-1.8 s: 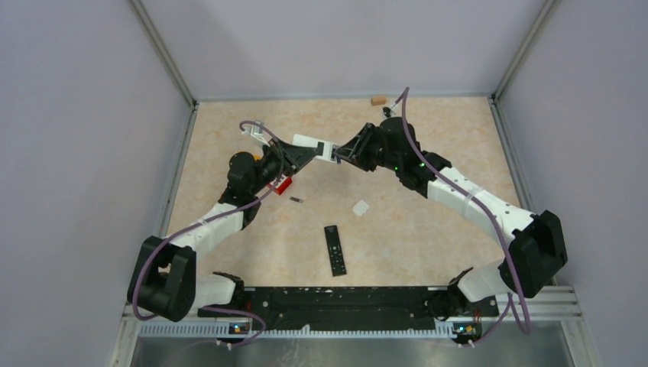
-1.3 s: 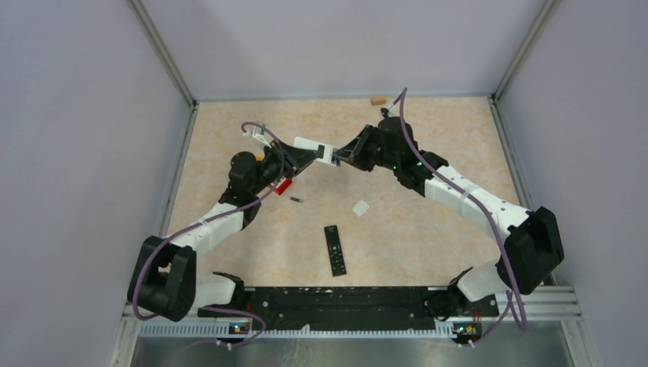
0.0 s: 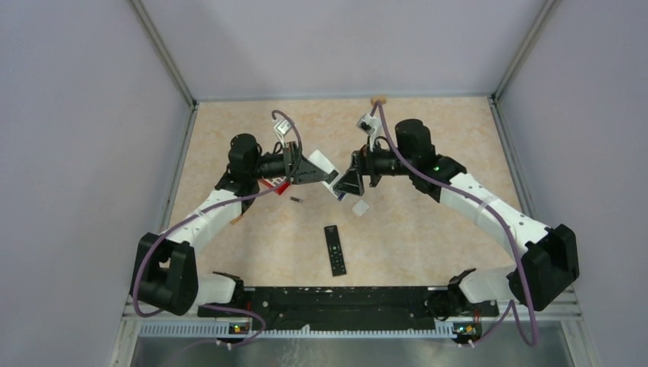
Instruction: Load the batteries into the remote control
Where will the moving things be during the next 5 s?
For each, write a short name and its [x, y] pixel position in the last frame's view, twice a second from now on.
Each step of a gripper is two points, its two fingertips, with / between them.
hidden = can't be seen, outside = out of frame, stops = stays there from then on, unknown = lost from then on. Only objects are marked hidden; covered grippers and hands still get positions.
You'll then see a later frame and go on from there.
white remote control with red keypad: [328, 174] [330, 183] [330, 187] stops
blue-purple battery: [339, 194] hidden hidden hidden hidden hidden [338, 209] [338, 209] hidden [337, 209] [337, 209]
robot's left gripper: [328, 176]/[329, 176] [330, 185]/[330, 184] [329, 188]/[330, 186] stops
robot's right gripper: [334, 186]/[346, 172] [333, 210]/[340, 196] [333, 209]/[338, 200] [331, 207]/[336, 197] [331, 208]/[336, 197] [333, 208]/[337, 198] [334, 207]/[337, 200] [332, 207]/[337, 197] [332, 210]/[337, 197] stops

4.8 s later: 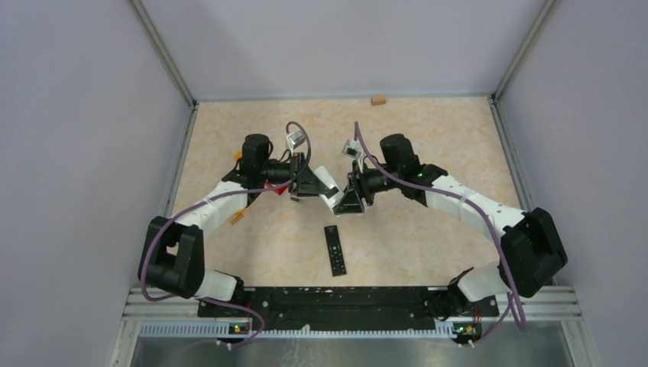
white remote control with red keypad: [330, 191] [330, 191] [330, 192] [329, 192] [325, 181] [305, 166] [285, 169] [277, 169] [266, 168] [268, 169] [294, 165]
blue-purple battery: [337, 209] [337, 209] [336, 210] [336, 210] [334, 198] [318, 178] [301, 178] [292, 177] [282, 175] [284, 176] [310, 174]
white battery cover: [360, 208] [360, 208] [360, 208] [360, 208] [360, 208] [360, 208] [360, 208] [360, 208] [360, 208] [359, 205] [336, 163]
robot's left gripper: [329, 191]/[330, 190] [329, 191]/[329, 189] [328, 192]/[329, 190] [328, 191]/[329, 189] [323, 180]/[324, 179] [301, 164]/[304, 164] [285, 171]/[288, 170] [278, 171]/[282, 170] [267, 170]/[270, 169] [269, 171]/[272, 170] [295, 168]/[297, 166]
robot's right gripper: [334, 211]/[337, 202] [333, 214]/[337, 202] [334, 210]/[337, 203] [334, 209]/[336, 204] [333, 202]/[339, 190] [348, 174]/[357, 173] [352, 201]/[361, 205] [350, 200]/[358, 204] [356, 203]/[359, 205] [355, 201]/[355, 202] [336, 156]/[337, 157]

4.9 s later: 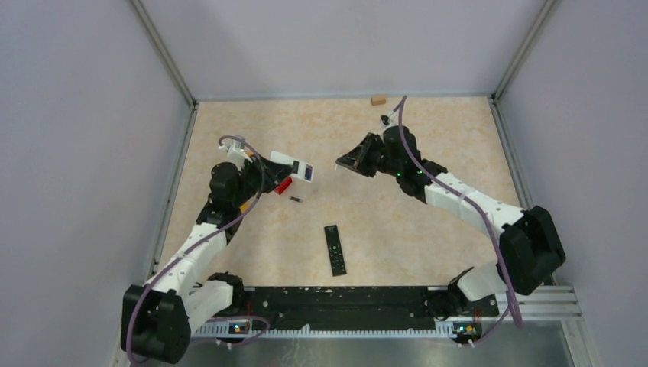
white remote control with red keypad: [292, 166] [314, 157] [316, 156] [316, 154] stops
blue-purple battery: [308, 174] [329, 167] [331, 167] [331, 165] [332, 164] [331, 162] [329, 161] hidden hidden hidden hidden
white battery cover: [337, 165] [330, 147] [328, 153] [328, 152] [329, 152] [329, 152] [330, 154] stops
robot's left gripper: [292, 169]/[294, 167] [313, 158]/[313, 156] [315, 156]/[315, 154] stops
robot's right gripper: [338, 161]/[339, 161] [328, 149]/[328, 149] [327, 153]/[327, 154] [327, 152]/[328, 152] [328, 151]/[328, 151] [328, 150]/[328, 150] [330, 151]/[330, 152] [333, 156]/[334, 158] [335, 158]/[337, 163] [335, 158]/[341, 169] [332, 160]/[333, 162]

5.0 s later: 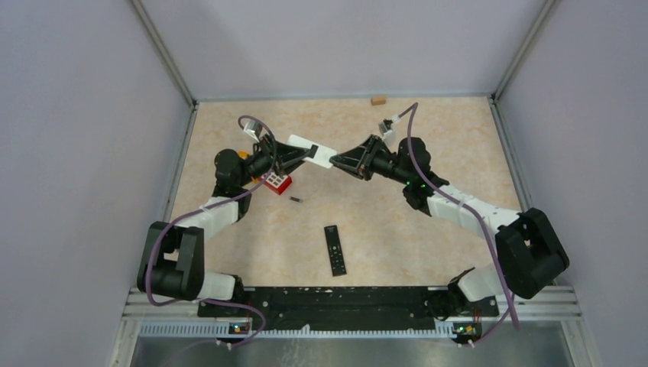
white remote control with red keypad: [312, 152] [314, 151] [321, 164] [325, 166] [329, 160] [349, 161] [381, 167] [413, 173] [421, 174] stops
white battery cover: [328, 158] [329, 160] [334, 178] [336, 182] [338, 177] hidden hidden hidden hidden hidden hidden
robot's left gripper: [312, 153]/[311, 150] [315, 153]/[316, 151] [325, 165]/[326, 166] [324, 173]/[324, 175] [323, 170]/[325, 176] [287, 162]/[308, 159] [278, 163]/[301, 159] [286, 166]/[308, 162] [279, 164]/[302, 158] [254, 155]/[277, 142] [250, 161]/[272, 146]
robot's right gripper: [331, 160]/[332, 161] [329, 160]/[331, 163] [334, 166]/[340, 163] [330, 183]/[331, 176] [330, 185]/[330, 183] [379, 157]/[382, 156] [427, 177]/[431, 177] [425, 182]/[431, 180] [377, 182]/[396, 179] [323, 228]/[341, 222] [320, 237]/[337, 229]

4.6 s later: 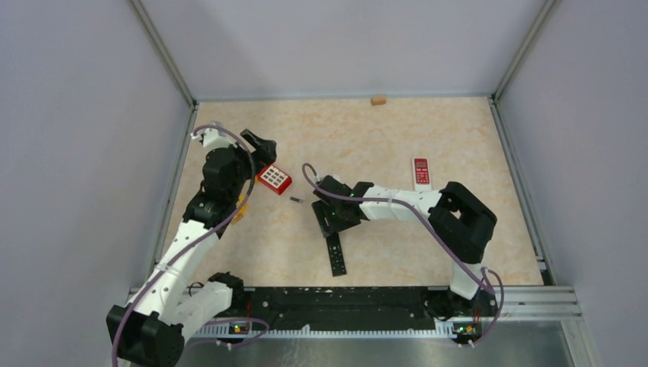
black remote control: [335, 250] [338, 250] [344, 220] [341, 196] [336, 177] [335, 163] [339, 163] [339, 171] [339, 177] [341, 163] [346, 133]
robot's left gripper: [251, 157]/[274, 142] [247, 161]/[269, 145] [255, 160]/[277, 148] [300, 164]/[316, 160] [334, 175]/[338, 172] [338, 174]/[339, 173] [337, 170]/[345, 175] [332, 179]/[339, 186] [330, 183]/[337, 192] [314, 162]/[336, 171] [324, 135]/[333, 133]
robot's right gripper: [325, 234]/[343, 227] [325, 236]/[338, 230] [335, 213]/[345, 211] [344, 154]/[352, 156] [334, 144]/[337, 145] [334, 143]/[338, 144] [345, 135]/[361, 140] [347, 158]/[360, 161] [341, 167]/[343, 167] [351, 145]/[352, 146] [363, 120]/[364, 121]

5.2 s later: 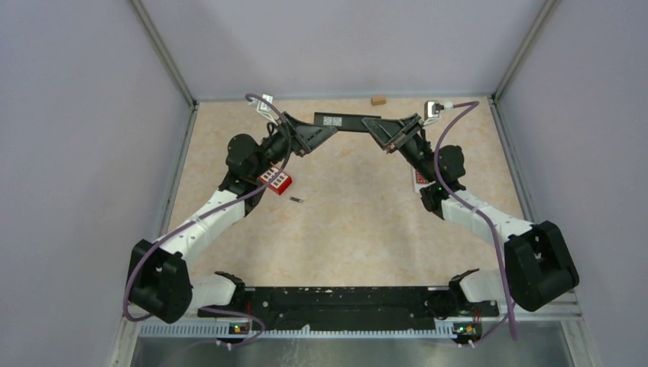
black remote control: [347, 123] [339, 127] [336, 139] [336, 147] [335, 149] [332, 148] [327, 146] [323, 147] [321, 148] [318, 147] [314, 149]
black battery cover: [370, 124] [362, 128] [358, 144] [357, 155] [355, 158] [352, 157] [348, 153] [343, 154] stops
robot's left gripper: [331, 129]/[335, 127] [332, 124]/[333, 123] [333, 135]/[333, 134] [333, 140]/[333, 140] [332, 139]/[332, 139] [329, 142]/[328, 140] [321, 137]/[321, 136] [317, 139]/[318, 138] stops
robot's right gripper: [363, 118]/[362, 119] [353, 124]/[352, 125] [348, 137]/[349, 138] [343, 149]/[343, 148] [341, 149]/[341, 149] [341, 151]/[340, 151] [342, 146]/[344, 147] [345, 147]/[348, 150] [346, 152]/[350, 157] [346, 152]/[347, 153] [343, 147]/[345, 149]

